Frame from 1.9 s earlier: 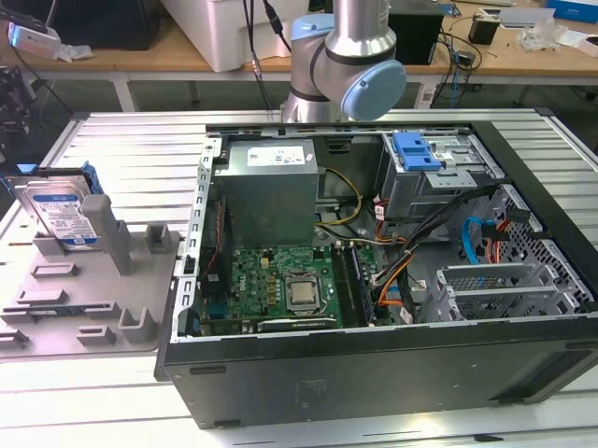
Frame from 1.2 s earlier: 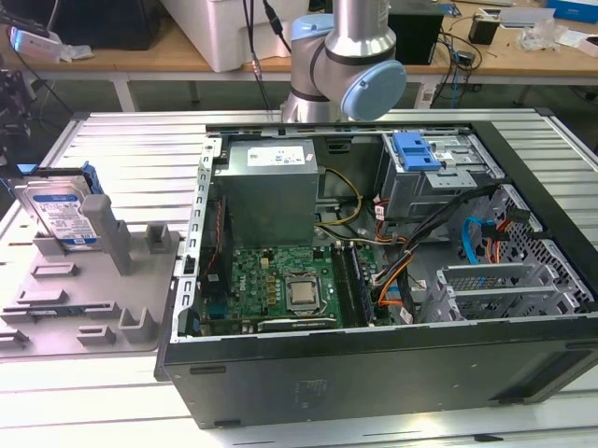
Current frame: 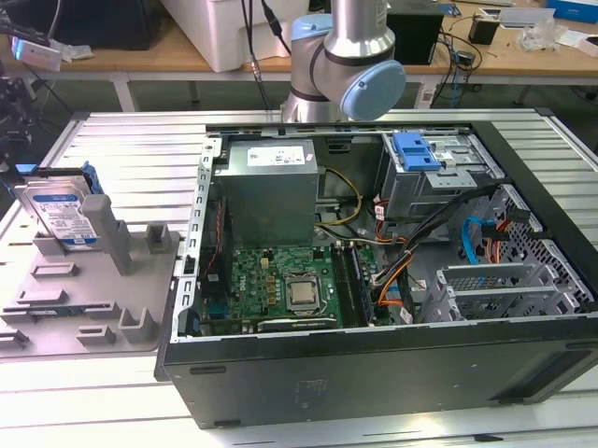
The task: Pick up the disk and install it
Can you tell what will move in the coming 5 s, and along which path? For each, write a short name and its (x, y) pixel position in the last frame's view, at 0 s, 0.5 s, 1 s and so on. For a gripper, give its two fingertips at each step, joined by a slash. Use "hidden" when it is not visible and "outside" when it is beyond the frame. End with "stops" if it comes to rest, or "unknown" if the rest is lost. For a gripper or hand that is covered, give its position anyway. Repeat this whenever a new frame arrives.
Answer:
gripper: (26, 168)/(12, 188) (27, 170)/(14, 190) (29, 172)/(15, 192) (31, 174)/(17, 194) (32, 181)/(22, 197) (33, 183)/(23, 199) stops

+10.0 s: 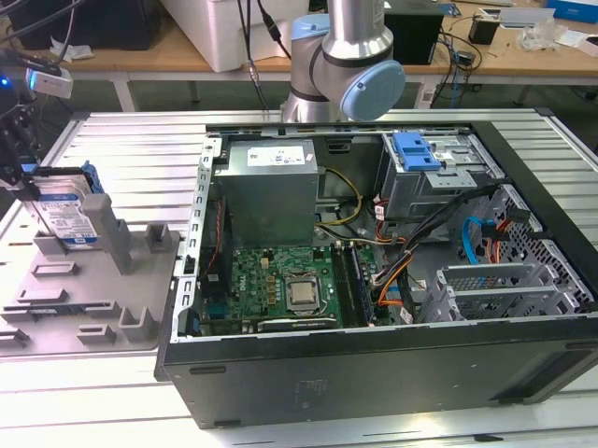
gripper: (36, 191)/(28, 204) (36, 191)/(27, 205) (36, 191)/(28, 205) (36, 191)/(28, 205) (36, 191)/(28, 205) (35, 191)/(27, 204) (34, 189)/(25, 203) (31, 187)/(23, 200) (29, 185)/(20, 198) stops

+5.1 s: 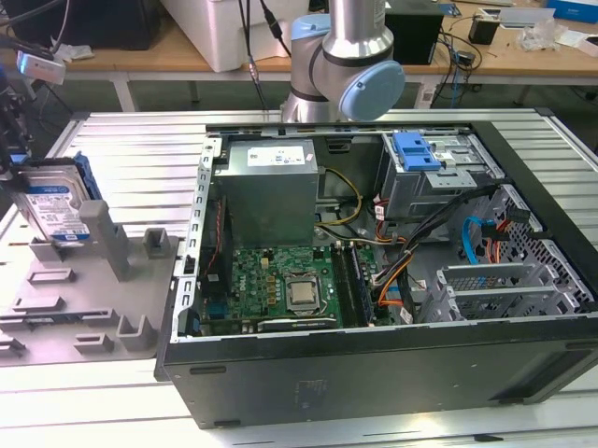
hard disk in blue caddy: (57, 203) (56, 203) (55, 203) (55, 203) (54, 202) (53, 200) (52, 197) (50, 194) (49, 192) (47, 188) (45, 184)
gripper: (26, 184)/(16, 197) (25, 184)/(15, 197) (24, 185)/(15, 198) (24, 185)/(15, 198) (23, 183)/(13, 196) (21, 180)/(11, 193) (20, 178)/(9, 190) (18, 175)/(7, 187) (16, 171)/(5, 184) (13, 168)/(3, 180) (11, 164)/outside

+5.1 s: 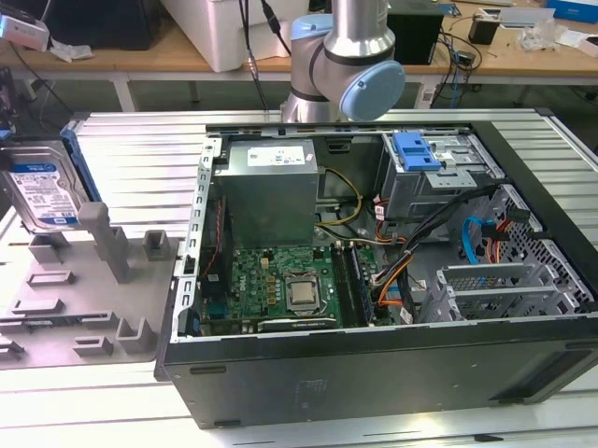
hard disk in blue caddy: (45, 183) (43, 181) (42, 179) (42, 177) (41, 176) (41, 176) (41, 175) (39, 173) (37, 167) (36, 164) (35, 160)
gripper: (10, 163)/outside (8, 160)/outside (6, 157)/outside (6, 155)/outside (5, 154)/outside (5, 154)/outside (5, 154)/outside (3, 150)/outside outside outside outside

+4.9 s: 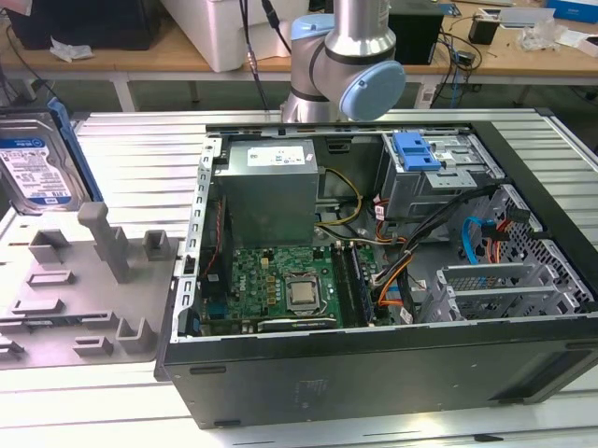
hard disk in blue caddy: (35, 161) (33, 156) (30, 152) (28, 145) (26, 138) (23, 131) (22, 124) (22, 117) (22, 109) (22, 102) (23, 96)

